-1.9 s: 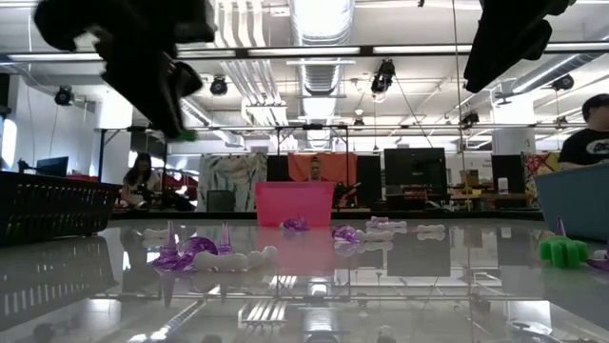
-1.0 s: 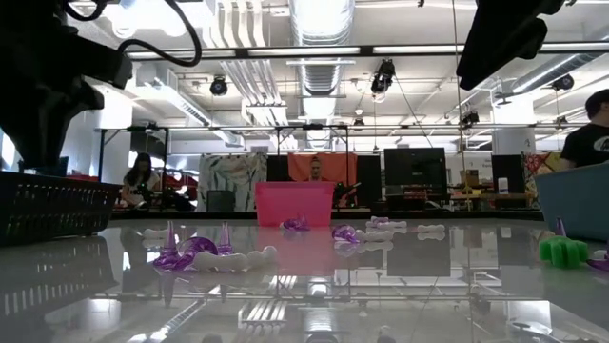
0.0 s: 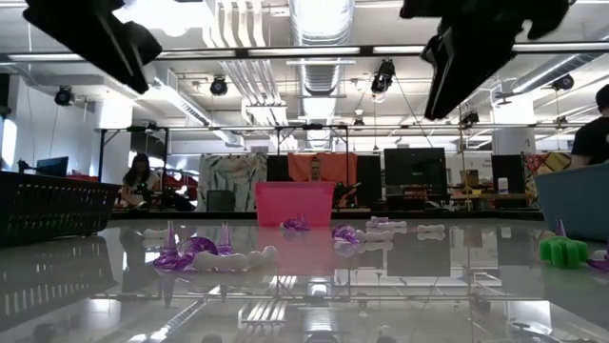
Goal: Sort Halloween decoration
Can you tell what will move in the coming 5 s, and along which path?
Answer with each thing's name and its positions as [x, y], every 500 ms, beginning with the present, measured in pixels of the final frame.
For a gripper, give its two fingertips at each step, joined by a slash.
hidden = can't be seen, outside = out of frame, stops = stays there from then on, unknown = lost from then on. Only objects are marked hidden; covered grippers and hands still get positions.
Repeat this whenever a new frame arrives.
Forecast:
white toy bone: [427, 229] [427, 229] [427, 229] [427, 229] [427, 229] [411, 220] [363, 184] hidden hidden hidden hidden
robot's left gripper: [142, 91]/[130, 84] [152, 80]/[141, 74] [150, 86]/[139, 80] [150, 88]/[139, 82] [150, 88]/[139, 82] [153, 87]/[144, 81] [154, 86]/[145, 80] [155, 86]/[145, 80] [158, 86]/[149, 80] [161, 84]/[152, 78] [167, 119]/[159, 117]
robot's right gripper: [433, 120]/[427, 120] [422, 171]/[415, 167] [420, 206]/[412, 200] [422, 220]/[417, 215] [422, 231]/[417, 227] [412, 225]/[412, 225] [329, 166]/[329, 166] [286, 145]/[286, 145] [296, 176]/[296, 176] [292, 171]/[299, 173] [303, 137]/[309, 141]

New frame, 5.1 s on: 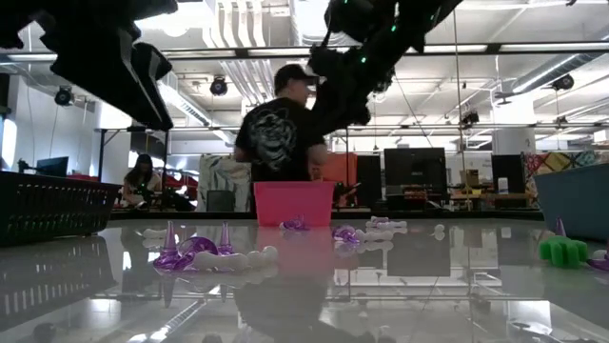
white toy bone: [158, 233] [158, 233] [158, 233] [193, 231] [207, 230] [207, 230] [207, 230] [207, 230] [207, 230] [224, 203] [270, 144]
robot's left gripper: [167, 129]/[158, 127] [164, 183]/[157, 186] [154, 237]/[146, 245] [165, 219]/[157, 225] [205, 199]/[197, 205] [232, 182]/[224, 185] [220, 212]/[210, 215] [212, 231]/[200, 235] [208, 242]/[205, 243] [217, 216]/[217, 216] [286, 126]/[286, 126]
robot's right gripper: [307, 131]/[312, 135] [323, 124]/[326, 128] [324, 117]/[327, 122] [324, 117]/[327, 122] [327, 119]/[331, 124] [347, 127]/[349, 133] [347, 125]/[350, 132] [343, 121]/[345, 128] [342, 120]/[344, 127] [342, 120]/[344, 126] [331, 92]/[332, 100]

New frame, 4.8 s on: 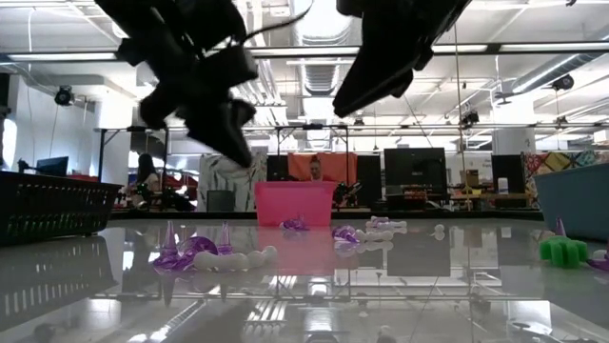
white toy bone: [247, 163] [292, 126] hidden hidden hidden hidden hidden hidden hidden hidden hidden
translucent purple ring: [345, 233] [345, 233] [345, 233] [345, 233] [345, 233] [345, 233] [345, 233] [345, 233] [344, 233] [342, 232] [353, 215]
robot's left gripper: [248, 168]/[248, 168] [289, 136]/[289, 136] [282, 166]/[283, 166] [282, 156]/[286, 157] [288, 83]/[291, 79] [248, 55]/[250, 48] [221, 30]/[218, 18] stops
robot's right gripper: [336, 106]/[337, 112] [333, 80]/[334, 88] [337, 82]/[338, 91] [335, 84]/[337, 92] [334, 83]/[337, 93] [322, 106]/[326, 113] [314, 136]/[315, 138] [353, 200]/[350, 197] [337, 232]/[335, 227] [331, 235]/[331, 233] [320, 201]/[320, 201]

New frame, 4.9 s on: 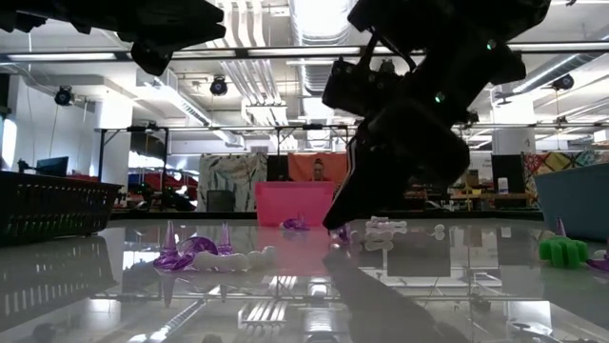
translucent purple ring: [340, 232] [405, 151] [537, 135] hidden hidden hidden hidden hidden hidden hidden hidden
white toy bone: [439, 229] [439, 229] [439, 229] [439, 229] [439, 229] [439, 229] [439, 229] [439, 229] [439, 229] [438, 227] [326, 145]
robot's right gripper: [326, 220]/[326, 220] [351, 127]/[351, 127] [534, 130]/[534, 130] [596, 173]/[595, 173] [546, 145]/[545, 146] [475, 130]/[472, 131] [463, 194]/[455, 190] [441, 214]/[432, 211] [446, 233]/[437, 229] [432, 225]/[432, 225] [308, 131]/[308, 131]

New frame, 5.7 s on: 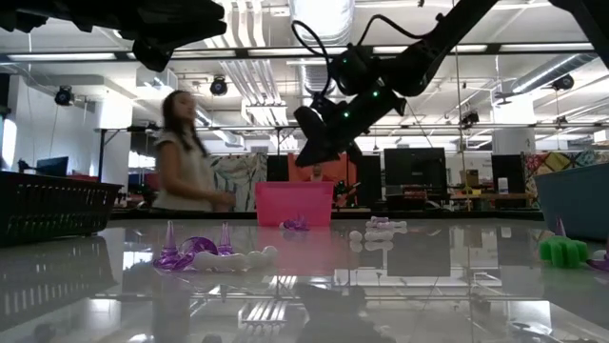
translucent purple ring: [299, 225] [299, 225] [299, 225] [299, 225] [299, 225] [299, 225] [299, 225] [299, 225] [299, 221] [309, 199] hidden
robot's right gripper: [299, 161]/[300, 161] [297, 160]/[301, 161] [286, 150]/[291, 152] [276, 147]/[279, 151] [290, 181]/[294, 183] [306, 195]/[311, 194] [304, 211]/[309, 209] [300, 219]/[304, 218] [302, 217]/[302, 217] [307, 193]/[307, 193] [376, 136]/[376, 136]

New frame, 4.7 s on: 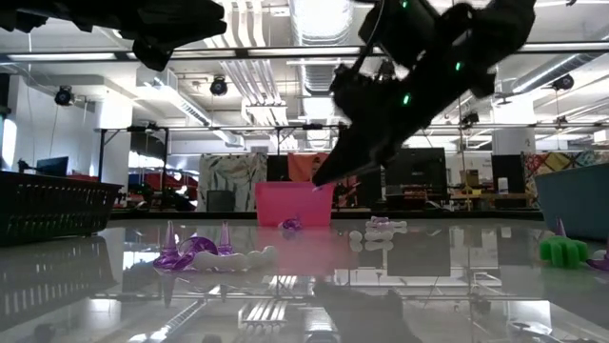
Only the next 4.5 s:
robot's left gripper: [224, 25]/[222, 14] [224, 23]/[222, 11] [224, 21]/[223, 9] [224, 21]/[223, 9] [224, 21]/[223, 8] [224, 12]/outside outside [342, 78]/[348, 73] [374, 170]/[383, 171] [378, 216]/[388, 220]
robot's right gripper: [318, 179]/[318, 179] [454, 98]/[454, 99] outside [597, 138]/[597, 139] [582, 136]/[583, 142] [550, 79]/[540, 94] [552, 60]/[539, 75] [547, 33]/[532, 49] [536, 37]/[524, 51] [536, 47]/[524, 60]

